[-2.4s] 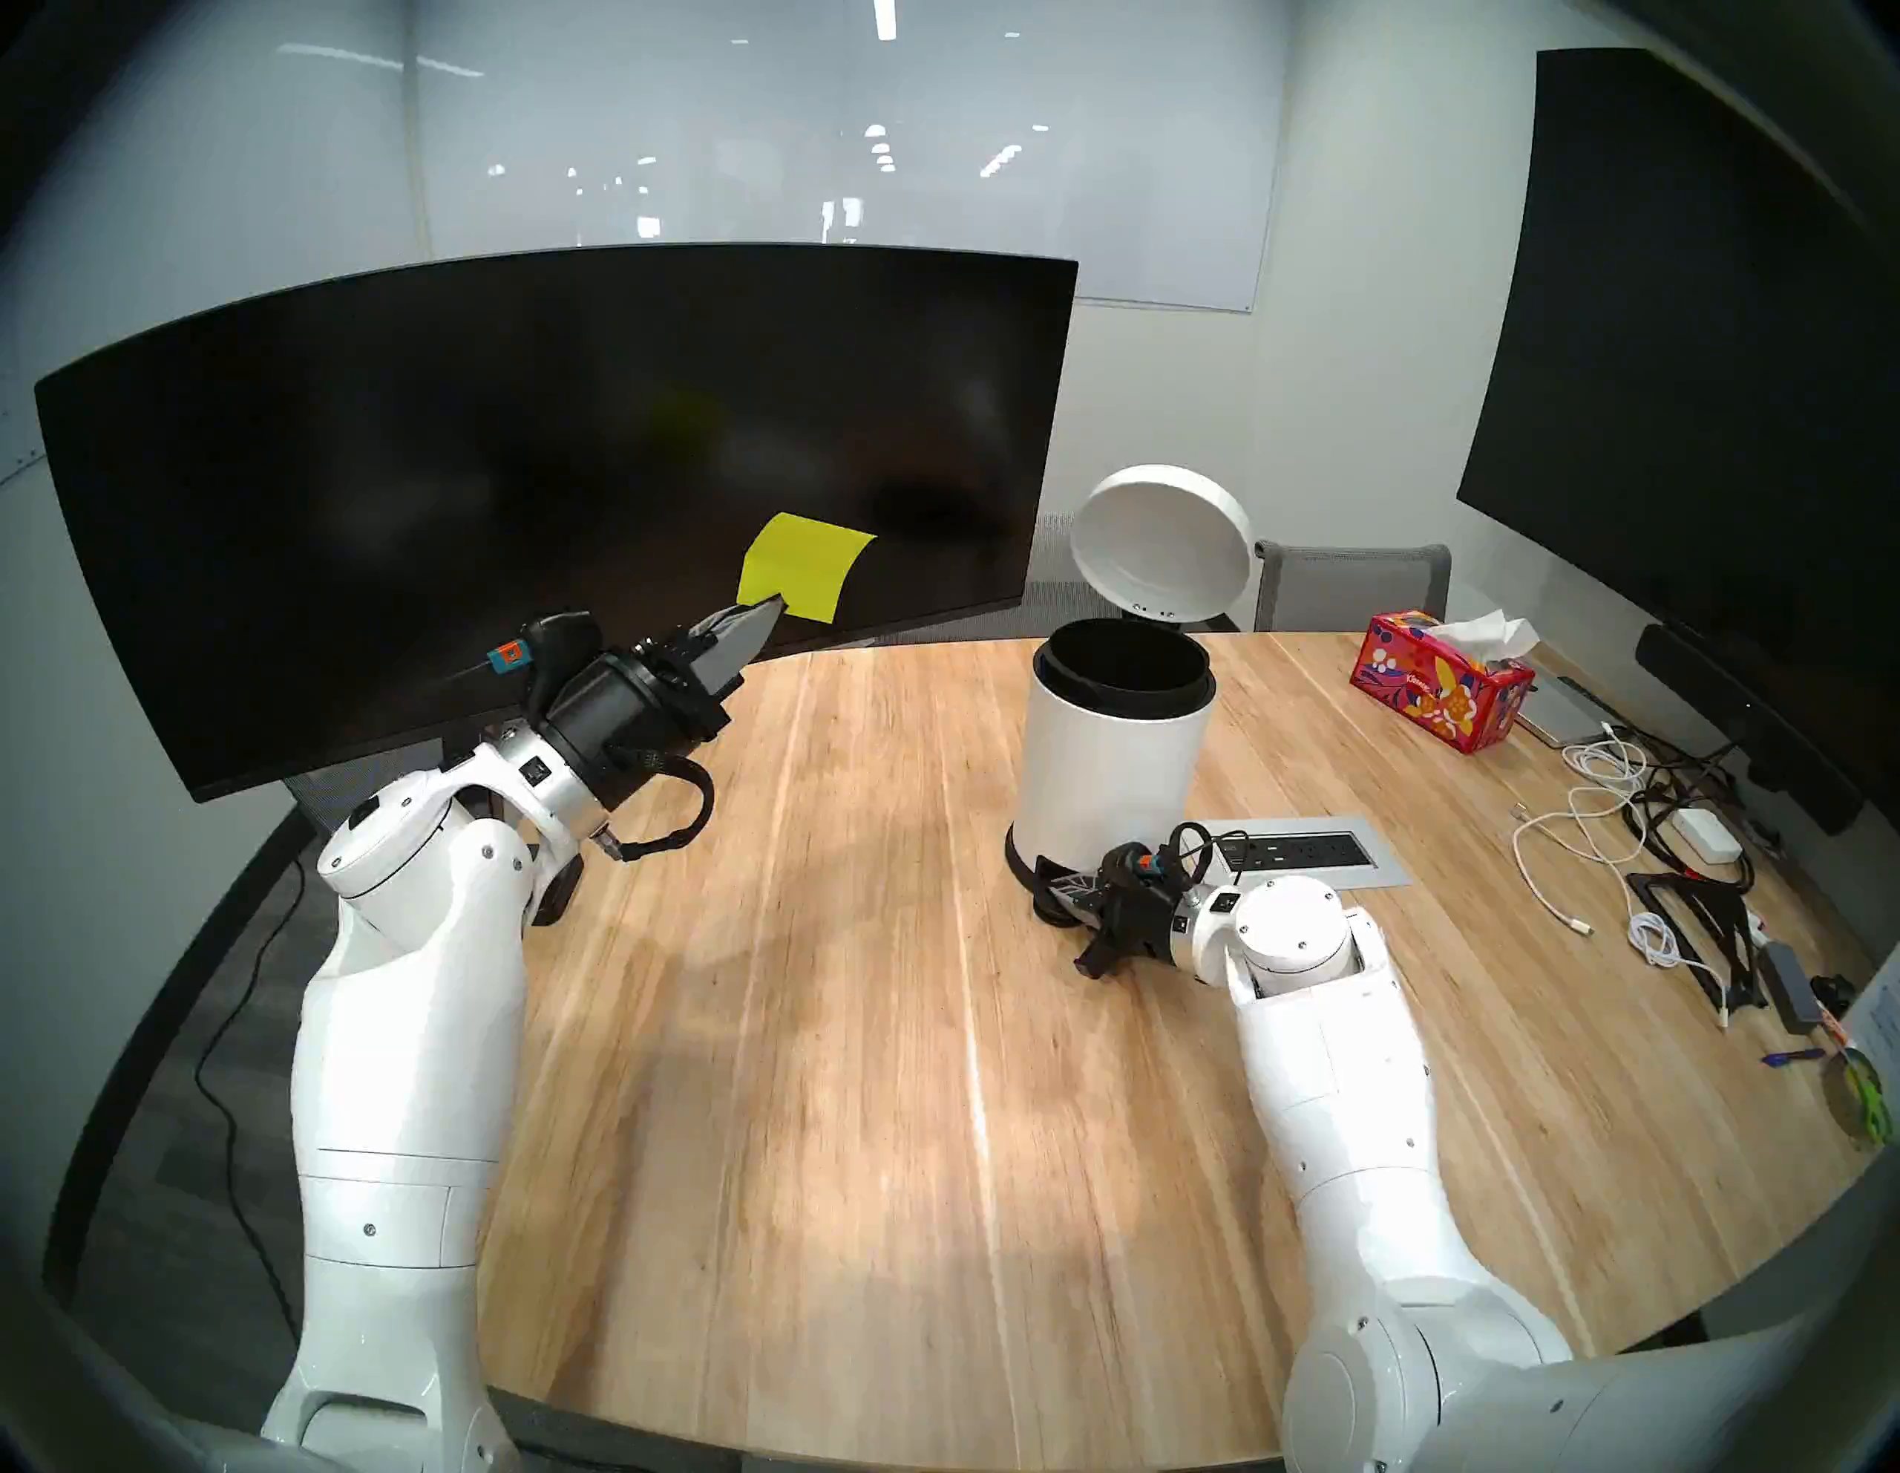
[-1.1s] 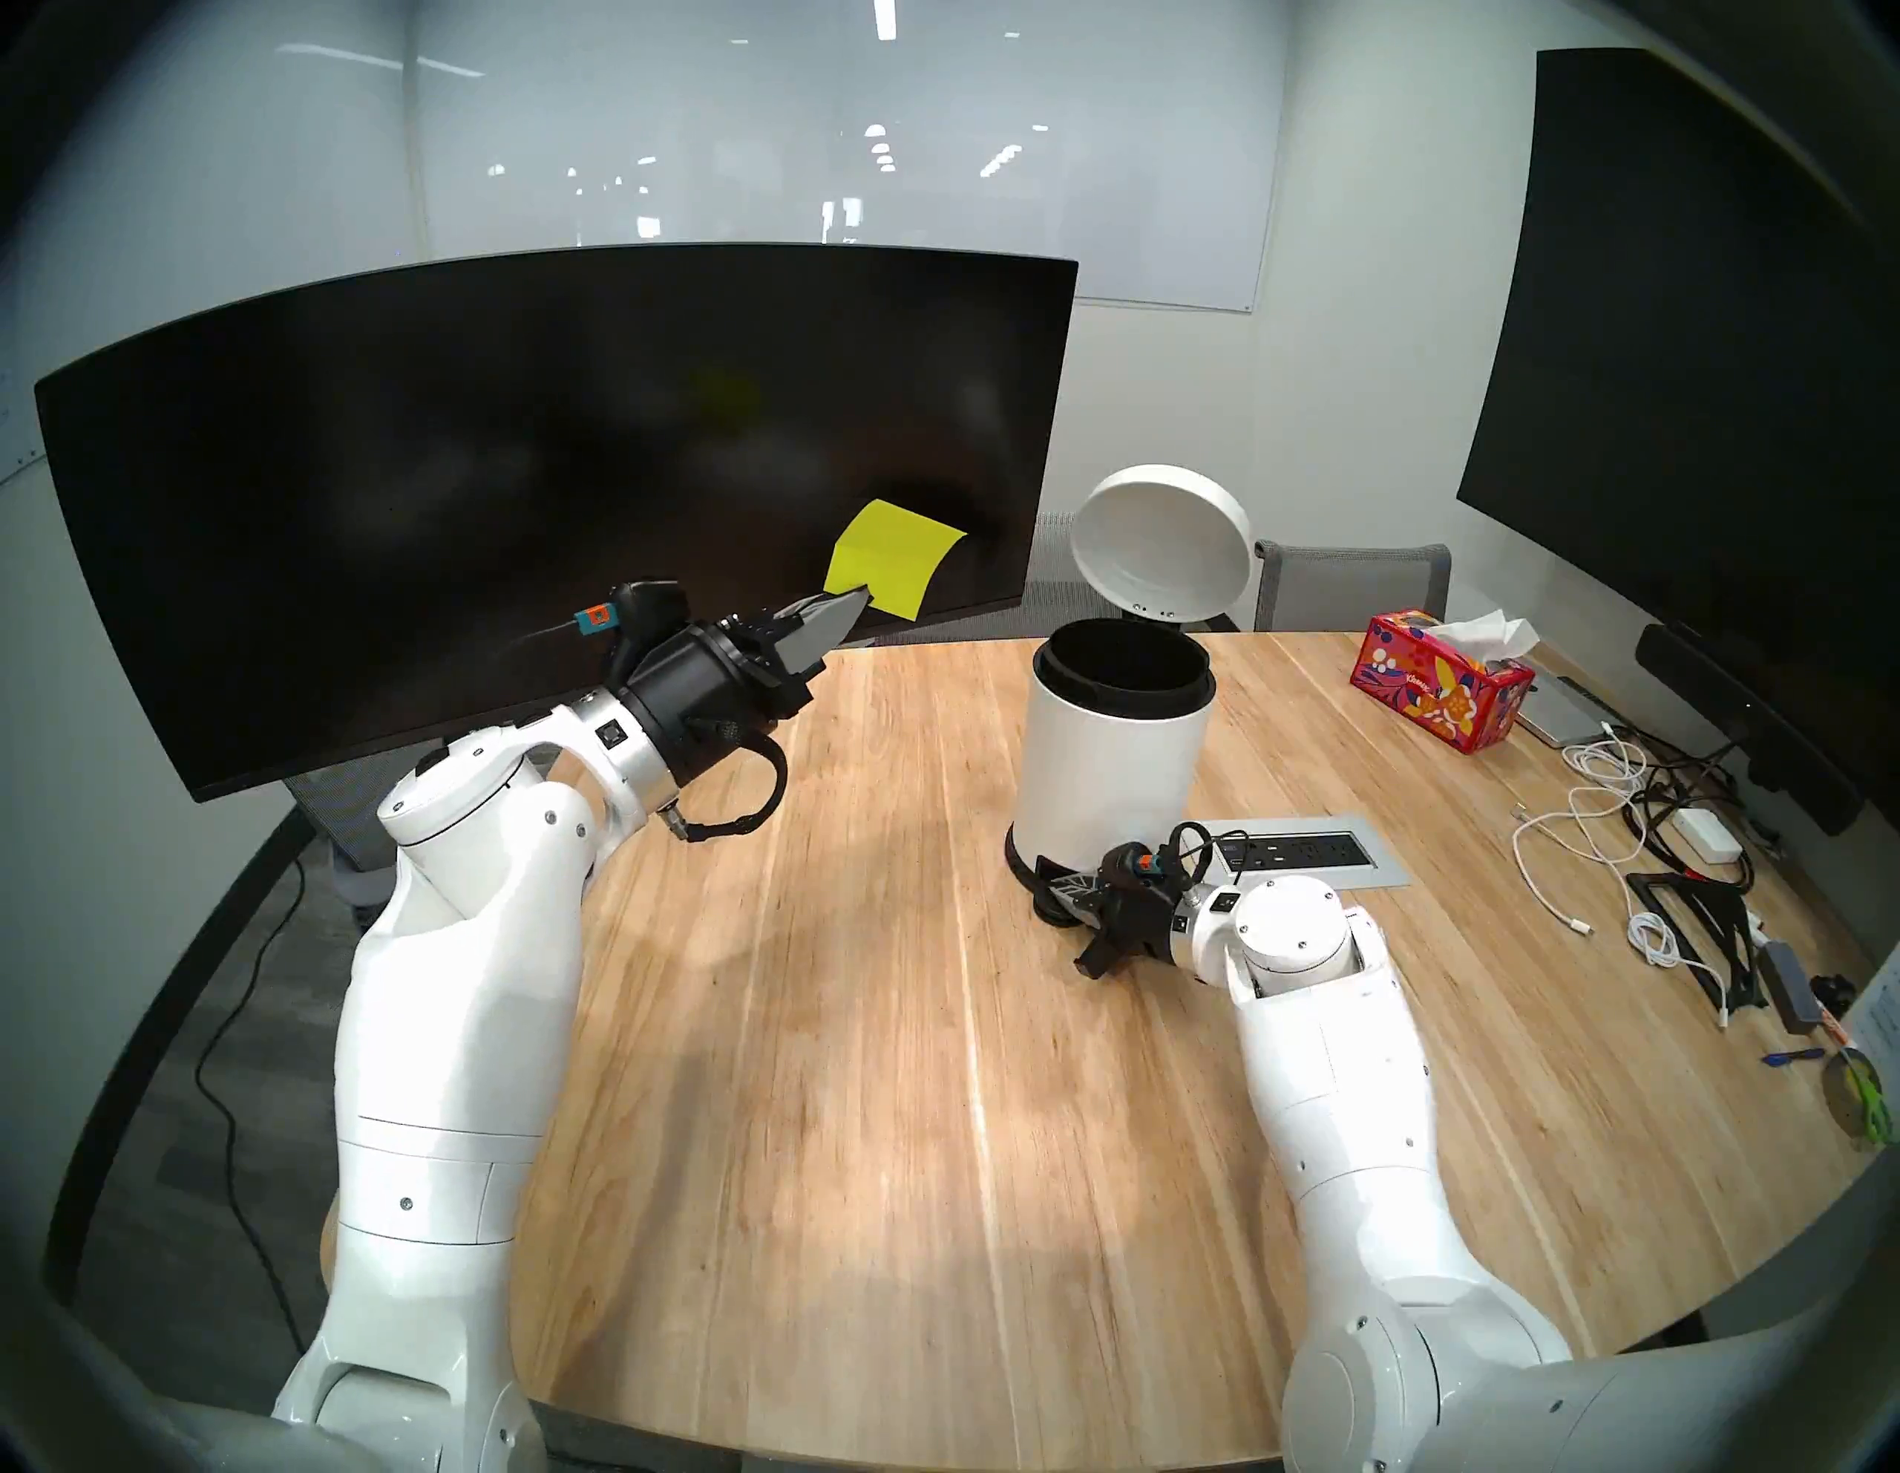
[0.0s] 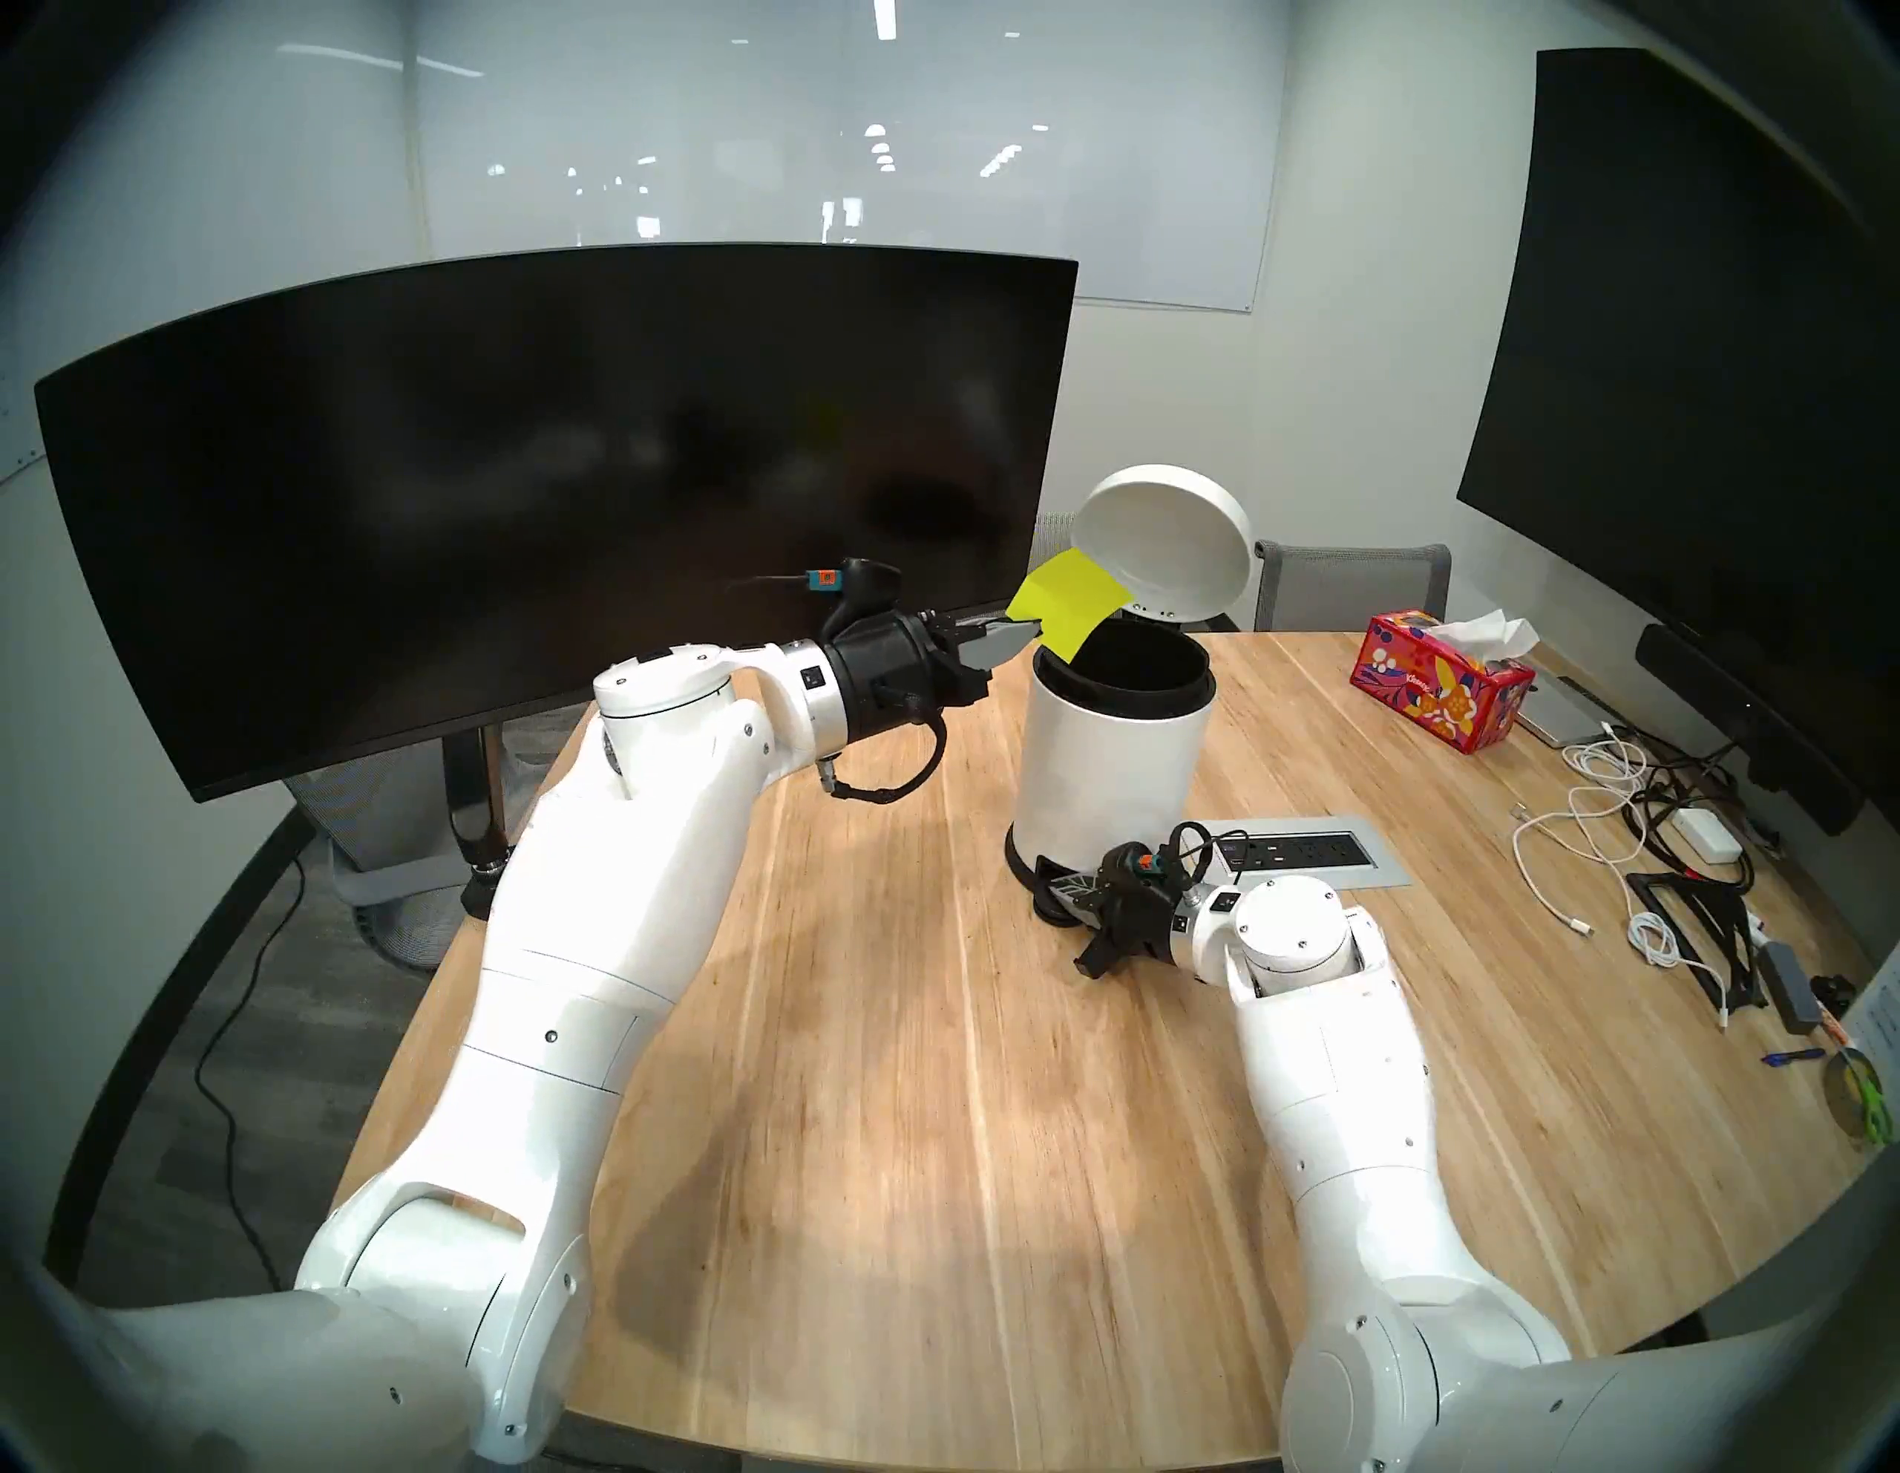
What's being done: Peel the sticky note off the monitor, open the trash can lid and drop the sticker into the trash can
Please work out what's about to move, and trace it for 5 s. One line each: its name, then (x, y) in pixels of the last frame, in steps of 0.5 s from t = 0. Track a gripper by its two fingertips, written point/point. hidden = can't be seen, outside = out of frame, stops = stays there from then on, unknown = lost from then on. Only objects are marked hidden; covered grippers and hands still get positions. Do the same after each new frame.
yellow sticky note: (1066, 603) (1103, 590) (1135, 596) (1167, 606) (1173, 588) (1152, 603) (1130, 614) (1119, 613) (1110, 602) (1120, 634) (1108, 639)
robot's left gripper: (1039, 619)/(1041, 620) (1075, 606)/(1078, 607) (1106, 606)/(1108, 607) (1137, 615)/(1139, 616) (1142, 596)/(1144, 597) (1123, 607)/(1125, 607) (1094, 628)/(1096, 628) (1096, 618)/(1098, 619) (1085, 600)/(1131, 615) (1101, 620)/(1145, 637) (1098, 625)/(1141, 641)

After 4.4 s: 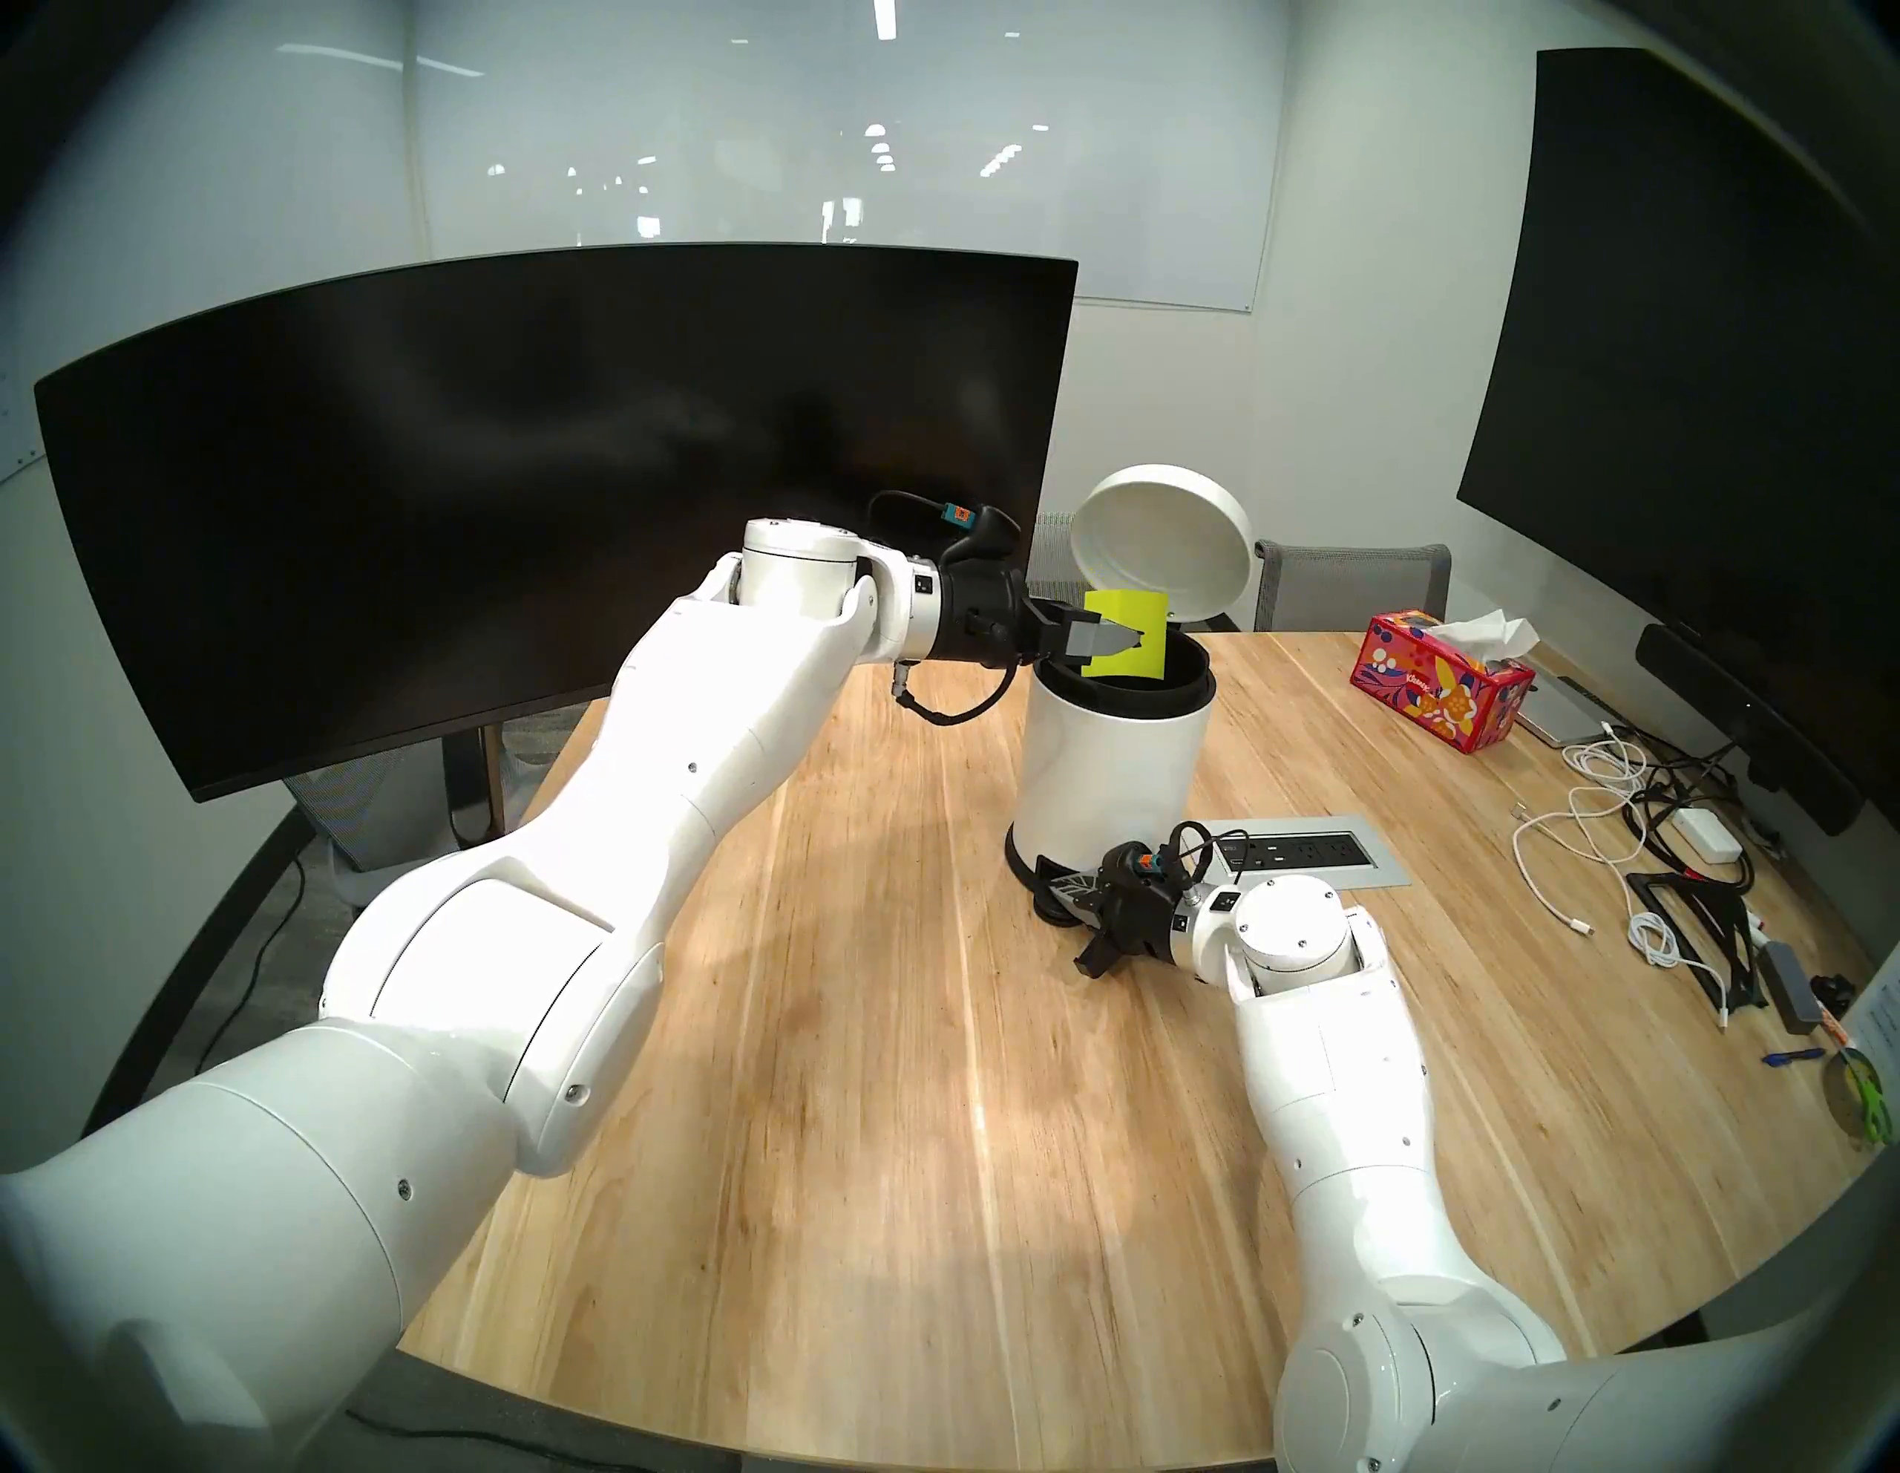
yellow sticky note: (1122, 633) (1110, 638) (1099, 643) (1087, 645) (1074, 632) hidden hidden hidden hidden hidden hidden
robot's left gripper: (1098, 614)/(1144, 632) (1099, 625)/(1142, 641) (1083, 633)/(1127, 650) (1064, 627)/(1108, 644) (1051, 618)/(1095, 635) (1044, 625)/(1087, 643) (1061, 571)/(1104, 584) (1002, 580)/(1041, 588) (966, 592)/(997, 600) (935, 630)/(965, 644) (910, 696)/(940, 722)

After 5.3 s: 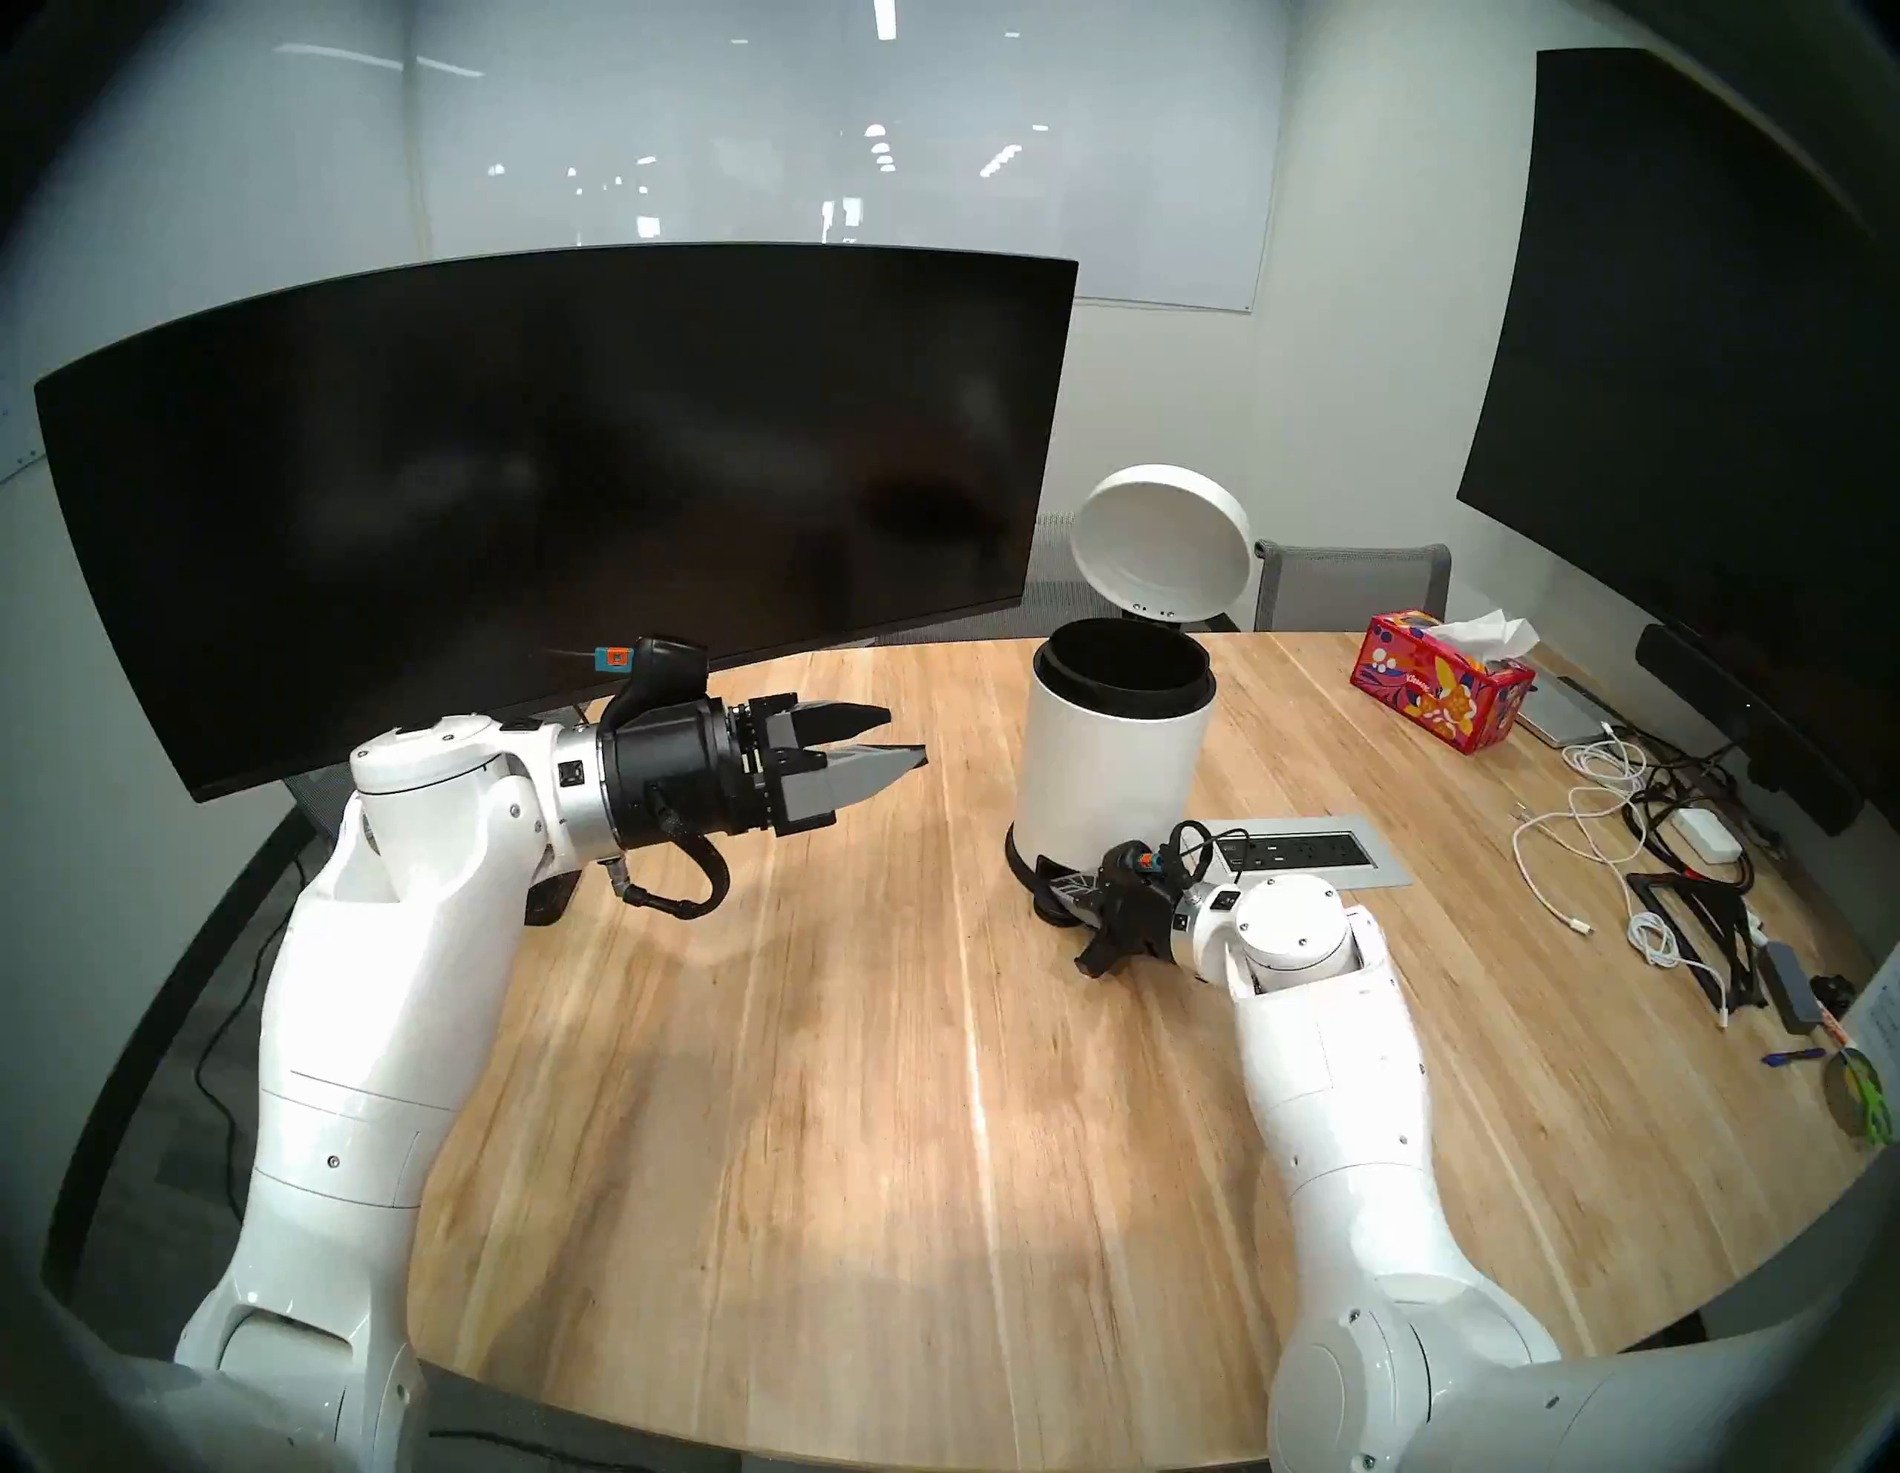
white trash can lid: (1161, 544) (1161, 544) (1156, 557) (1151, 569) (1148, 578) (1145, 588) (1142, 604) (1137, 623) (1135, 634) (1133, 645) (1131, 653)
robot's left gripper: (891, 712)/(922, 747) (855, 721)/(901, 757) (835, 731)/(899, 760) stops
robot's right gripper: (1053, 885)/(1051, 887) (1053, 885)/(1051, 887) (1055, 884)/(1053, 886) (1066, 879)/(1064, 881) (1080, 838)/(1079, 840) (1129, 809)/(1127, 811) (1209, 803)/(1207, 805) (1314, 794)/(1312, 796) (1396, 777)/(1394, 778) stops

